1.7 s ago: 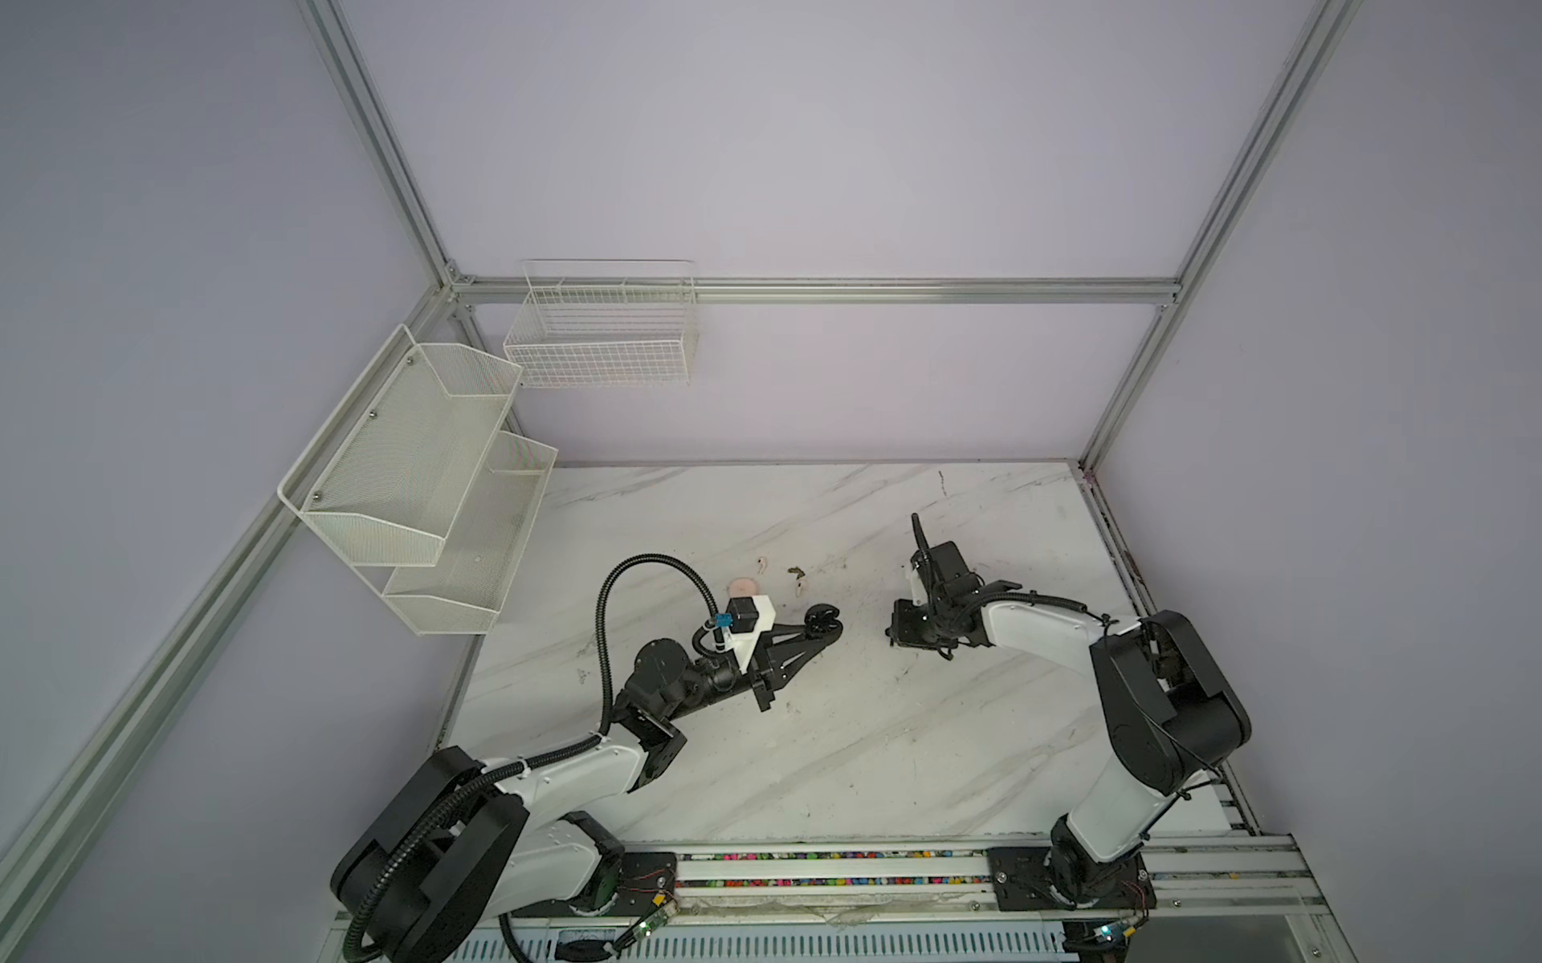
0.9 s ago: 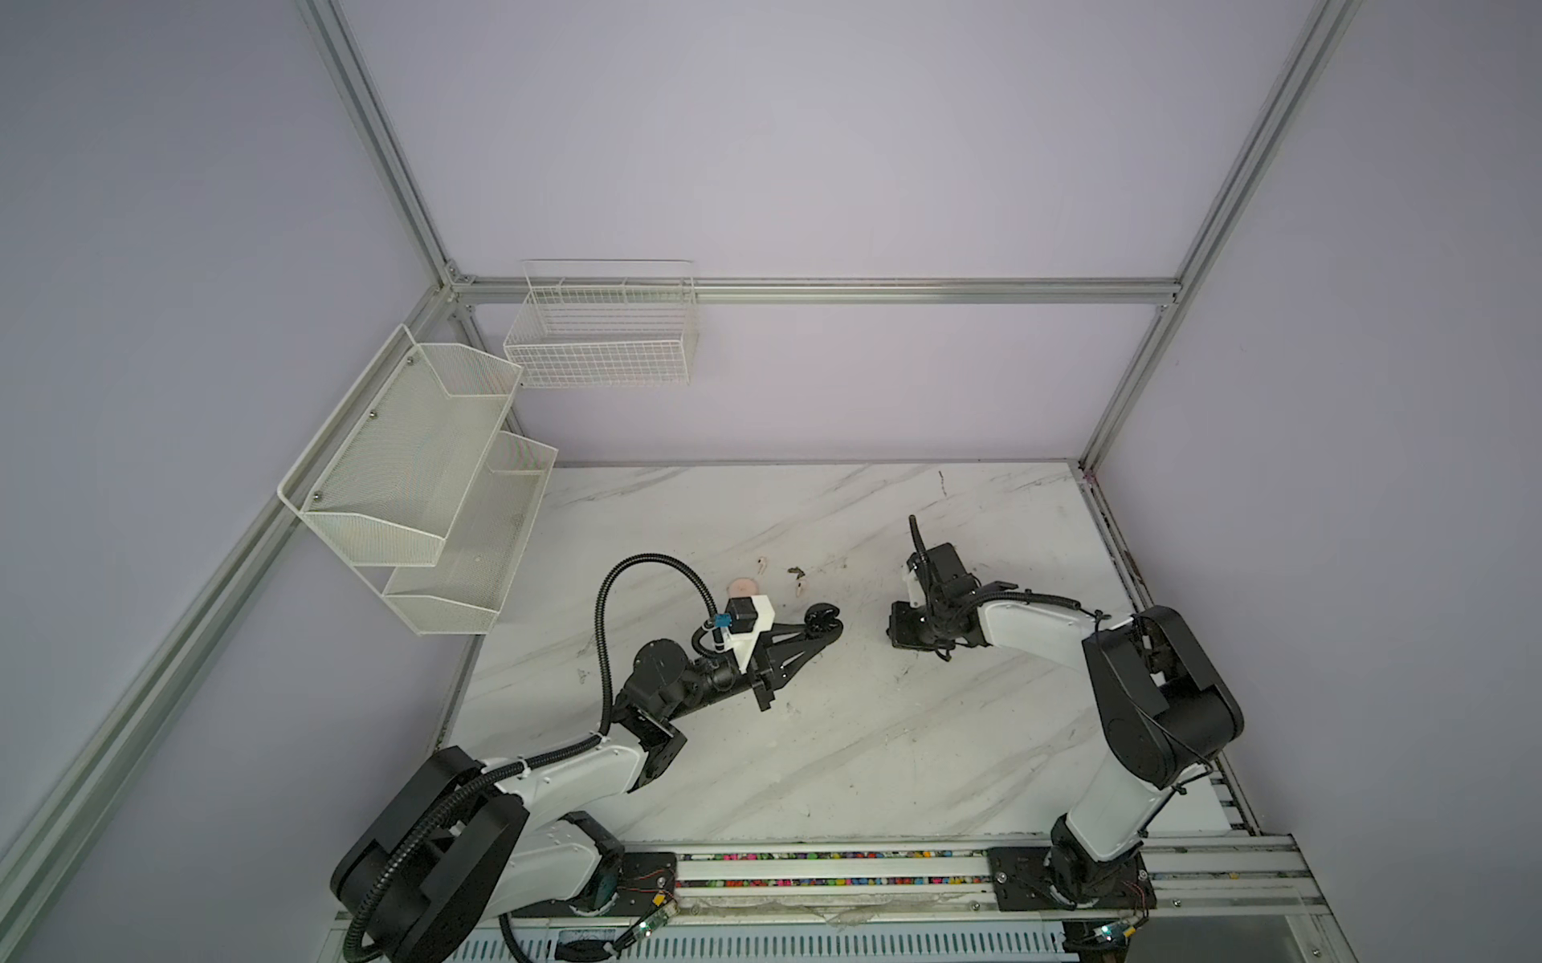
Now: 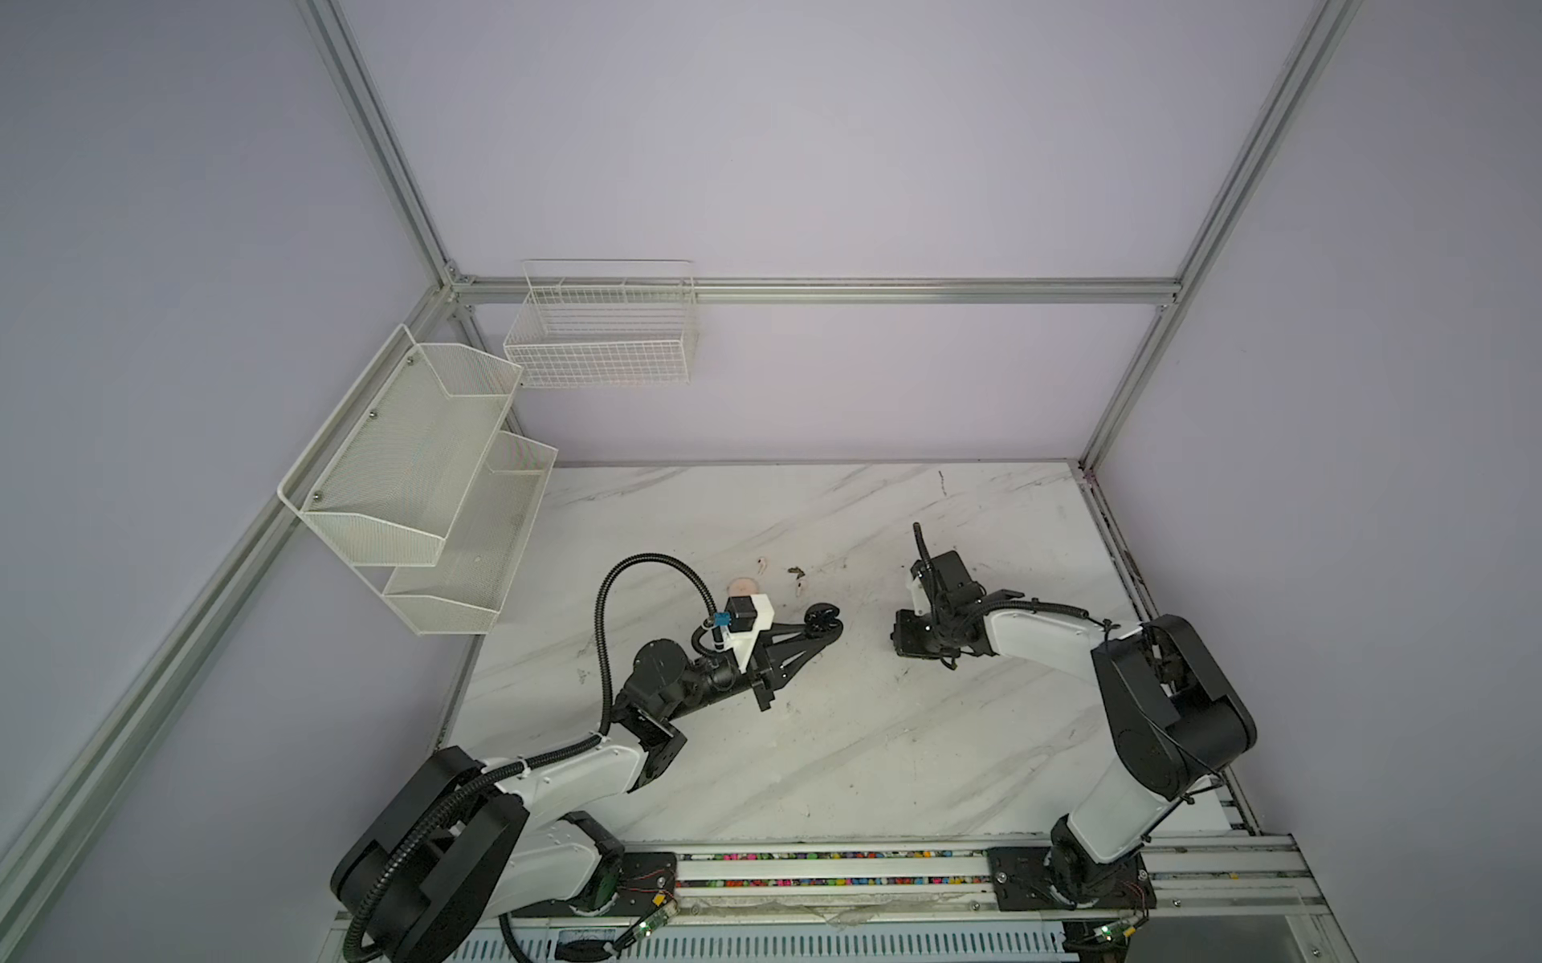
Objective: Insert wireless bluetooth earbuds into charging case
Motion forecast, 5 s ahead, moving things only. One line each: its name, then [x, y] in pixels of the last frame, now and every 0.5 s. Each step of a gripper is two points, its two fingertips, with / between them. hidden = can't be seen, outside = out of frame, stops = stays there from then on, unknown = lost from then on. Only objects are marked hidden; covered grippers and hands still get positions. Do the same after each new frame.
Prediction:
black earbud: [894, 636] [894, 638] [894, 638] [896, 642] [896, 644] [896, 645] [896, 643] [896, 641] [902, 636] [917, 606] [930, 557]
robot's right gripper: [895, 643]/[901, 643] [893, 644]/[906, 645] [893, 638]/[904, 639] [895, 635]/[903, 636] [894, 636]/[904, 637] [895, 637]/[905, 638] [895, 637]/[903, 637] [895, 636]/[901, 636] [897, 635]/[901, 635] [919, 608]/[922, 609] [939, 562]/[942, 563]

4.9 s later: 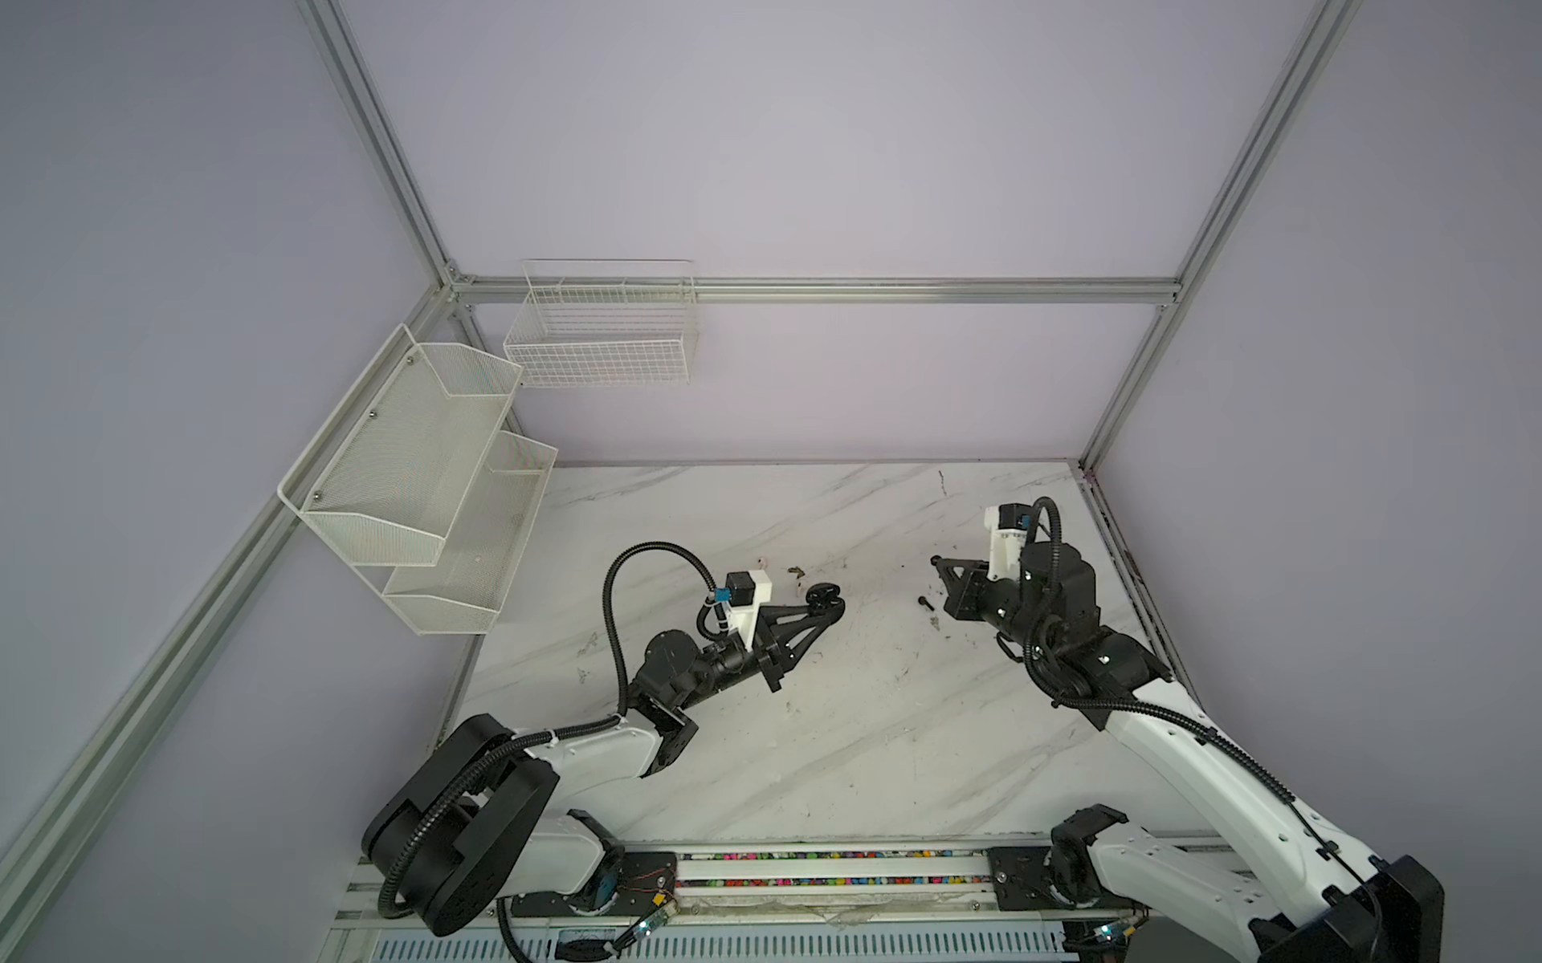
black charging case: [824, 597] [838, 581] stops
black earbud: [935, 559] [900, 548] [866, 547] [844, 559] [840, 567] stops
robot's left gripper: [821, 611]/[826, 620] [832, 589]/[837, 599] stops
robot's right gripper: [940, 564]/[943, 564] [927, 542]/[929, 542] [875, 541]/[878, 540] [851, 565]/[853, 563] [848, 569]/[850, 567] [844, 572]/[846, 570] stops

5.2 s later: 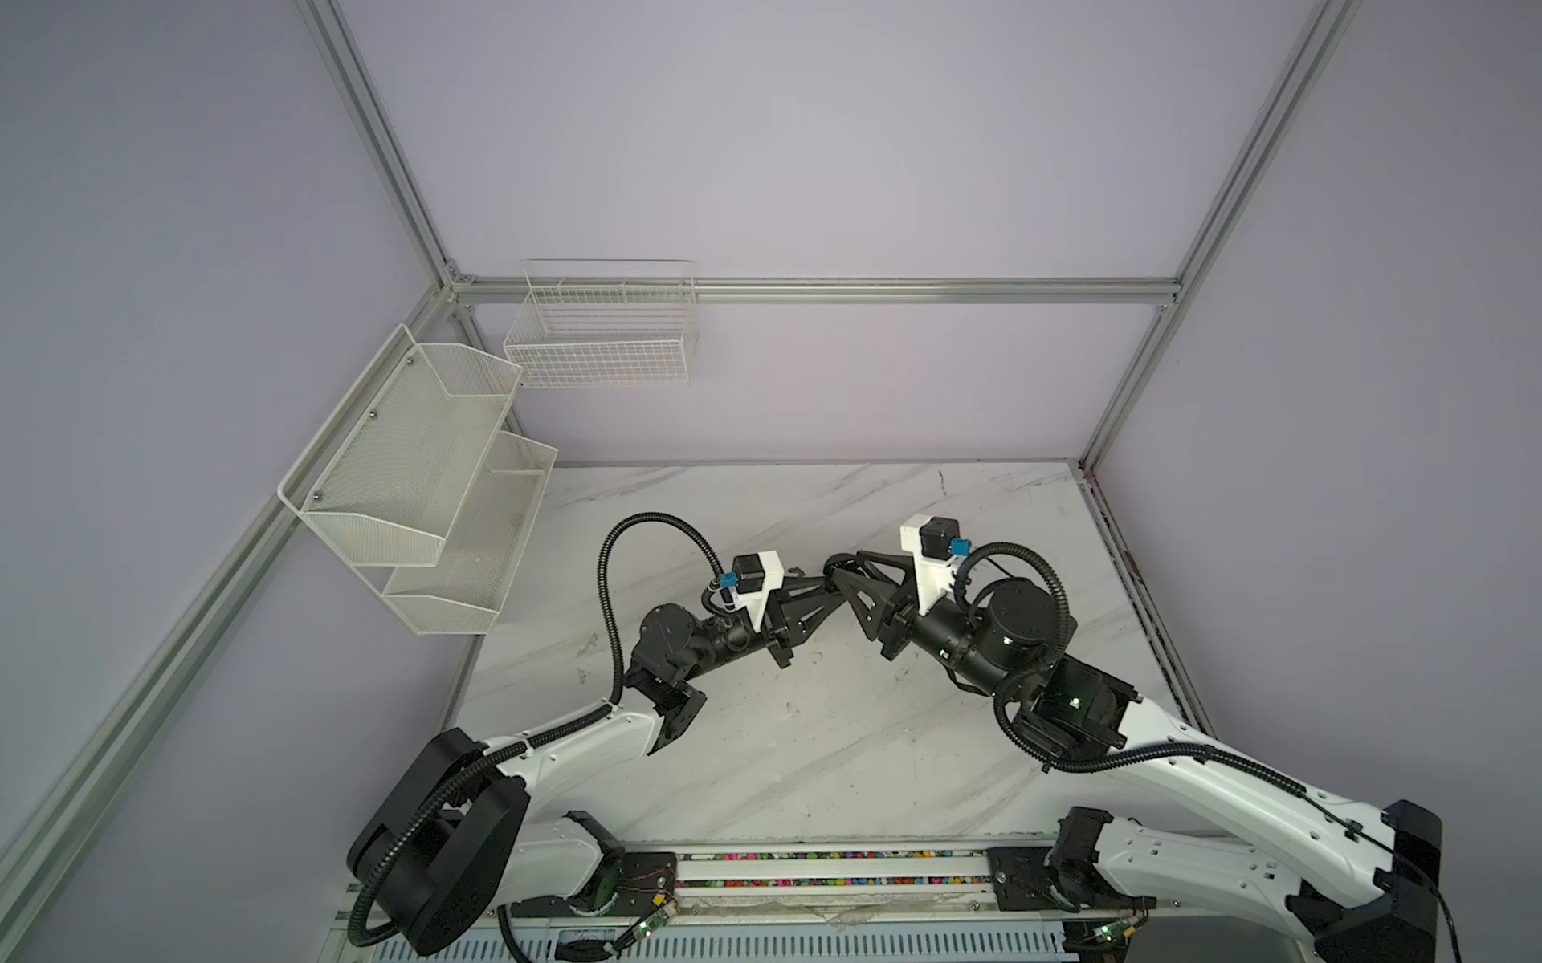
black earbud: [836, 571] [843, 584] [844, 598] stops
robot's right gripper: [835, 574]/[856, 557] [886, 589]/[908, 578] [927, 601]/[947, 602] [912, 601]/[934, 601] [913, 606]/[931, 606] [920, 583]/[939, 586] [911, 604]/[925, 606] stops

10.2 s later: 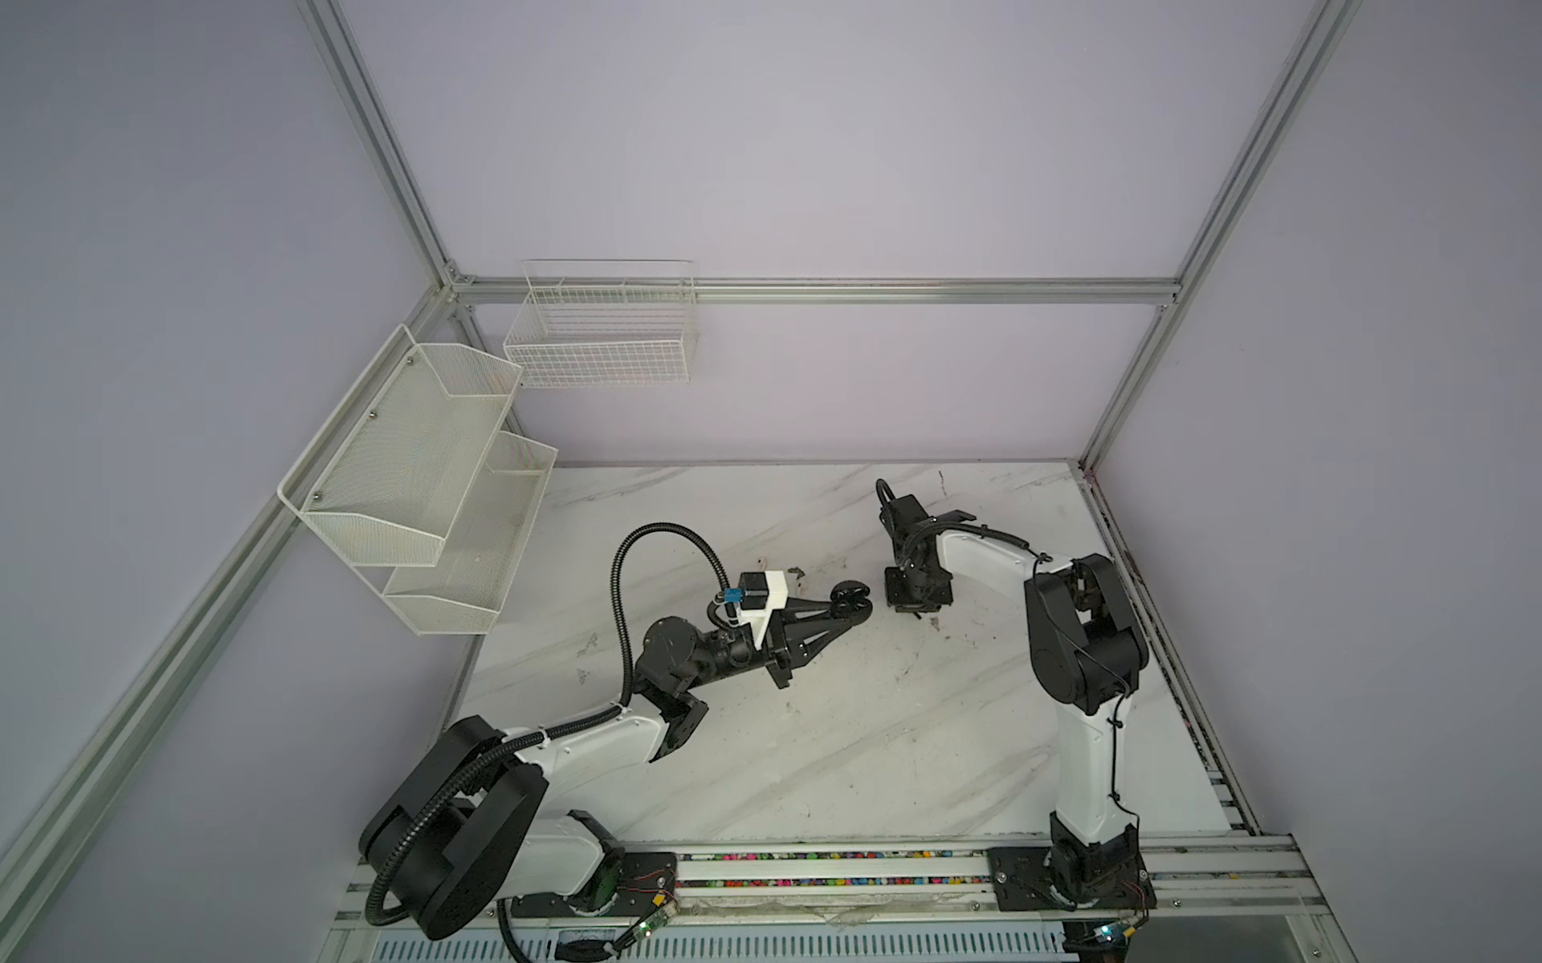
black earbud: [916, 612] [916, 614] [913, 614] [912, 613] [911, 612] [912, 612] [913, 612] [914, 613] [916, 616] [916, 624] [908, 643]

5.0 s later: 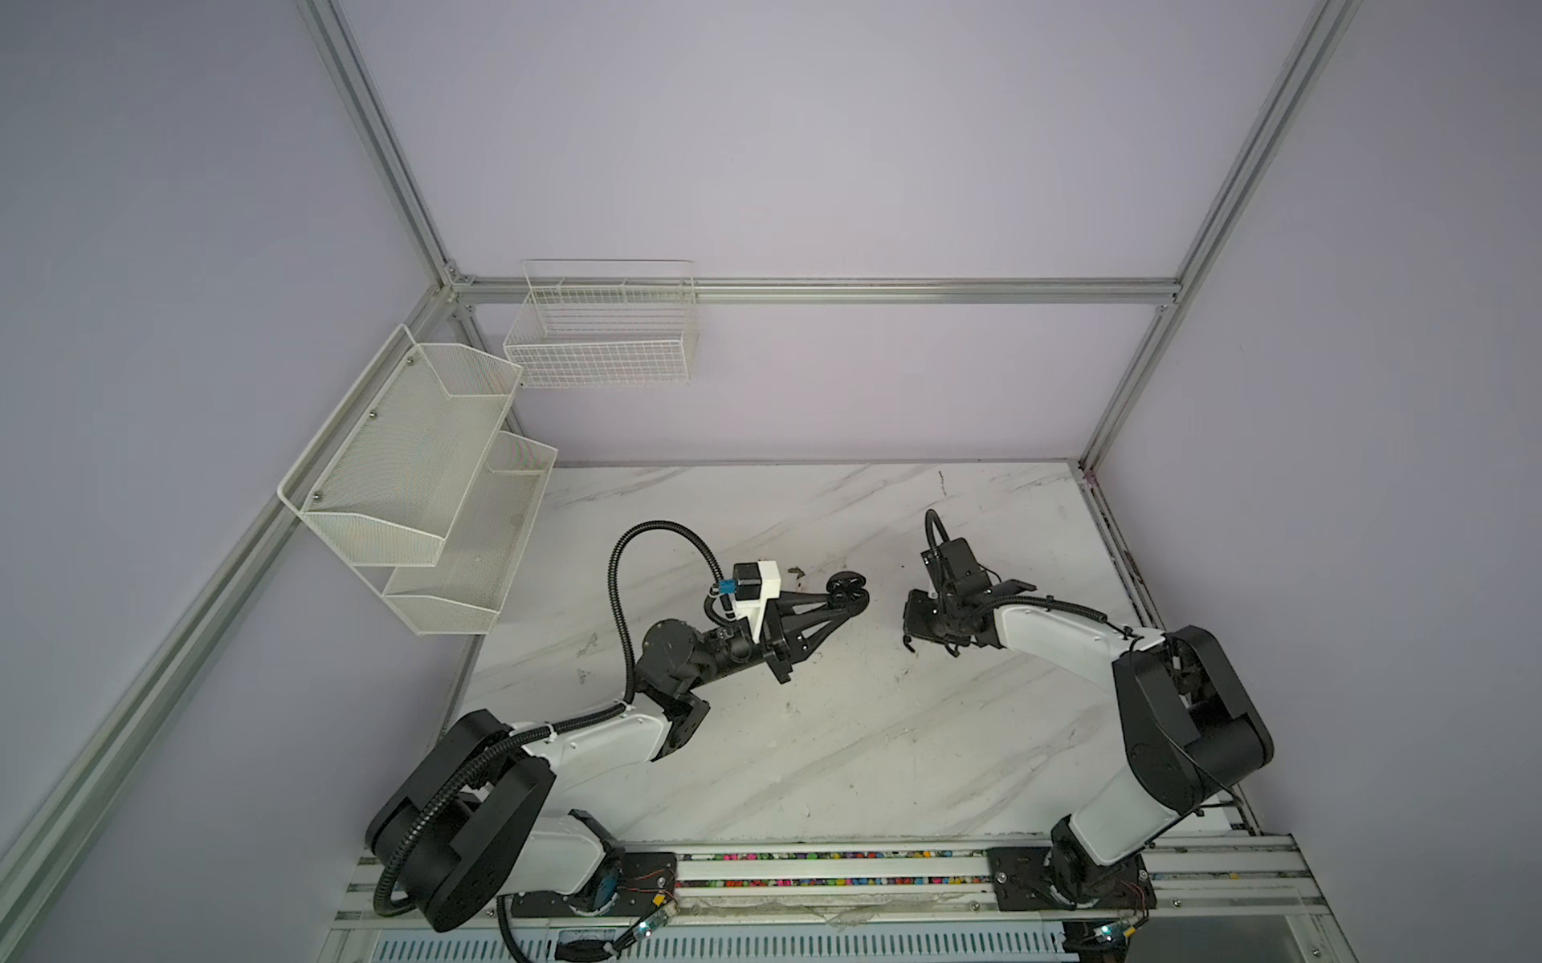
black charging case: [846, 587] [844, 590] [843, 592] [843, 592] [843, 593] [843, 595] [841, 593] [832, 585] [827, 572] [836, 550] [841, 539]
black earbud: [841, 590] [839, 593] [838, 595] [838, 595] [838, 595] [838, 597] [836, 596] [827, 588] [822, 574] [832, 550] [836, 539]
black earbud: [908, 643] [908, 643] [908, 643] [908, 643] [908, 643] [908, 643] [907, 638] [901, 606] [891, 538] [889, 493] [863, 518]
robot's left gripper: [842, 600]/[846, 612] [840, 602]/[845, 614] [839, 606]/[843, 617] [839, 606]/[843, 617] [839, 606]/[843, 617] [838, 609]/[843, 620] [838, 607]/[842, 618] [830, 599]/[834, 609] [816, 588]/[821, 597] [832, 562]/[835, 571] [837, 552]/[839, 562]
robot's right gripper: [912, 621]/[917, 623] [905, 617]/[925, 619] [897, 634]/[914, 633] [898, 635]/[911, 635] [900, 639]/[912, 639] [902, 639]/[911, 639] [902, 637]/[910, 637] [895, 604]/[902, 604] [888, 513]/[894, 513] [890, 482]/[894, 481] [860, 512]/[863, 509]

